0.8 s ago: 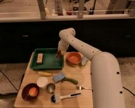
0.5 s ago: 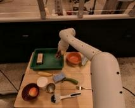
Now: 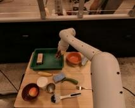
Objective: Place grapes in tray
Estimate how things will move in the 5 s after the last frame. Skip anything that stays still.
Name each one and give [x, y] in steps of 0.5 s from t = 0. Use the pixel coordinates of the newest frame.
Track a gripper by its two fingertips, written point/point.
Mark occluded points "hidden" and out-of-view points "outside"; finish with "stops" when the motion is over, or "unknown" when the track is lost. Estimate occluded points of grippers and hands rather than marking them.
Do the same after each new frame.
bunch of dark red grapes: [58, 55] [58, 57] [58, 59] [58, 61] stops
robot's right gripper: [59, 54]/[58, 54] [60, 56]/[57, 53] [61, 58]/[54, 50] [61, 59]/[52, 50] stops

